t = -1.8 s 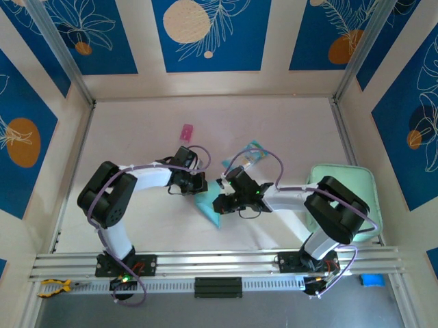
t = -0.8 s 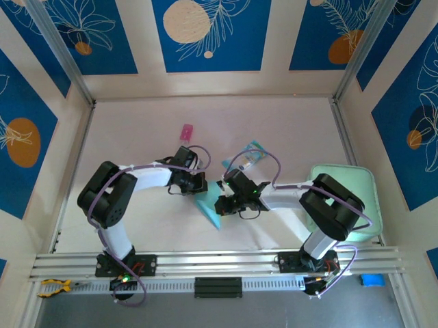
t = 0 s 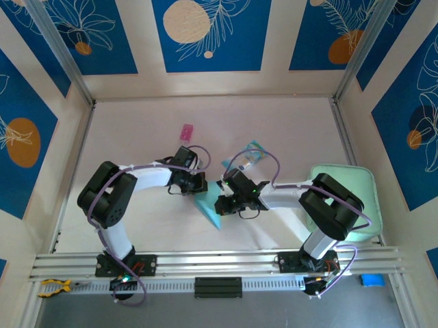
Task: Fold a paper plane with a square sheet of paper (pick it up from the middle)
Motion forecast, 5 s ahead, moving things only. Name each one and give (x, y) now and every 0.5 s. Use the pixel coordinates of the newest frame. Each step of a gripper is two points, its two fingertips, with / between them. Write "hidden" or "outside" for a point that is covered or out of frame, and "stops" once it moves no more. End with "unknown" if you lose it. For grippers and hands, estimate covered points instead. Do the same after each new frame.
robot's left gripper: (206, 191)/(207, 191) (206, 191)/(207, 191) (206, 191)/(207, 191) (204, 191)/(207, 190) (202, 190)/(203, 189) (207, 201)/(208, 201) (205, 206)/(205, 206) stops
robot's right gripper: (217, 209)/(218, 209) (217, 210)/(217, 210) (217, 209)/(217, 209) (216, 209)/(216, 209) (215, 209)/(216, 209) (215, 209)/(215, 209) (215, 209)/(215, 208) (215, 209)/(215, 209) (211, 204)/(218, 203) (207, 215)/(207, 215) (203, 217)/(203, 217)

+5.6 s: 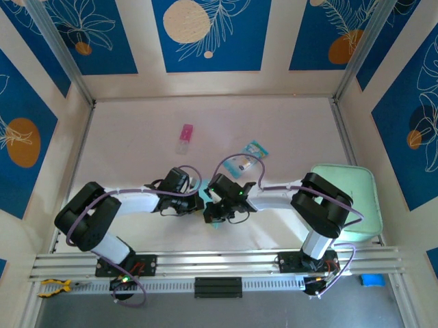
robot's right gripper: (207, 220)/(207, 220) (209, 222)/(209, 222) (205, 222)/(205, 222) (209, 222)/(209, 222) (209, 223)/(209, 223) (212, 225)/(213, 225) (219, 227)/(220, 227) (211, 218)/(211, 218) stops

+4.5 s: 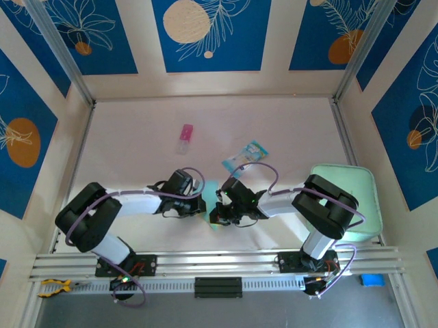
robot's left gripper: (205, 210)/(205, 210) (201, 207)/(202, 207) (194, 204)/(194, 204) (189, 202)/(191, 202) (189, 198)/(192, 197) (194, 207)/(195, 206) (196, 205)/(196, 205) (198, 204)/(198, 204) (198, 204)/(198, 204) (198, 204)/(198, 204) (199, 208)/(200, 207)
robot's right gripper: (211, 222)/(211, 222) (211, 221)/(211, 221) (210, 220)/(211, 220) (210, 220)/(211, 220) (211, 220)/(211, 220) (211, 220)/(212, 220) (199, 212)/(200, 212) (211, 219)/(211, 219) (202, 214)/(202, 214) (219, 225)/(220, 225) (225, 218)/(227, 218)

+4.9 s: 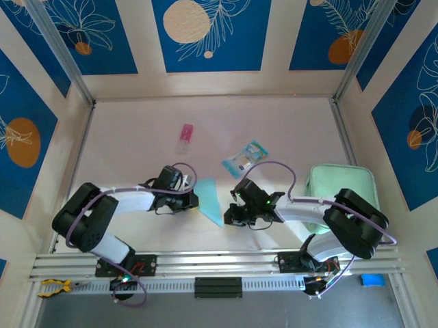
robot's left gripper: (199, 205)/(199, 205) (191, 208)/(199, 206) (184, 206)/(193, 202) (186, 206)/(196, 200) (194, 203)/(201, 198) (199, 198)/(200, 197) (200, 197)/(203, 194) (201, 194)/(201, 194) (196, 195)/(198, 193) (198, 192)/(201, 190) (199, 192)/(200, 192)
robot's right gripper: (226, 221)/(227, 221) (220, 212)/(226, 212) (219, 208)/(222, 209) (220, 205)/(221, 205) (221, 205)/(222, 205) (222, 205)/(228, 206) (226, 202)/(236, 203) (238, 197)/(247, 198) (232, 210)/(240, 209) (209, 217)/(218, 210) (210, 216)/(216, 210)

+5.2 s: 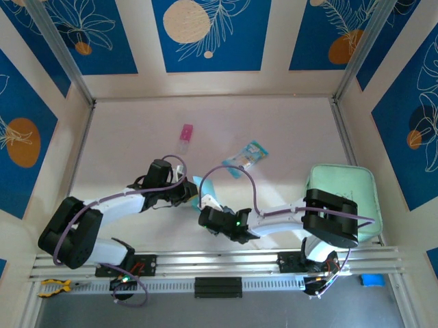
light blue folded paper: (206, 199) (206, 199) (206, 199) (206, 199) (206, 199) (205, 200) (204, 202) (203, 203) (201, 204) stops
robot's right gripper: (211, 216)/(216, 211) (213, 216)/(220, 210) (215, 214)/(220, 209) (213, 213)/(218, 208) (213, 213)/(218, 209) (214, 213)/(219, 209) (216, 211)/(217, 210) (216, 212)/(217, 211) (214, 213)/(216, 212) (211, 213)/(212, 212) (207, 214)/(207, 214)

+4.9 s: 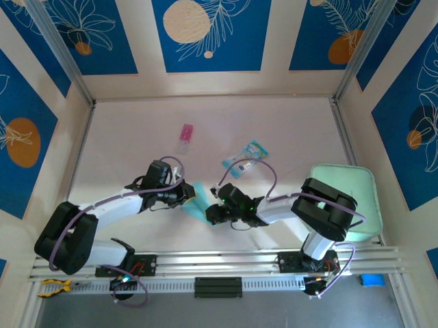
robot's left gripper: (195, 195)/(196, 194) (200, 197)/(200, 196) (201, 199)/(202, 198) stops
robot's right gripper: (207, 214)/(208, 214) (206, 214)/(207, 214) (207, 214)/(207, 214) (207, 214)/(207, 214) (206, 214)/(207, 214) (207, 216)/(209, 216) (208, 218)/(209, 218) (210, 221)/(211, 221) (210, 222)/(213, 222) stops

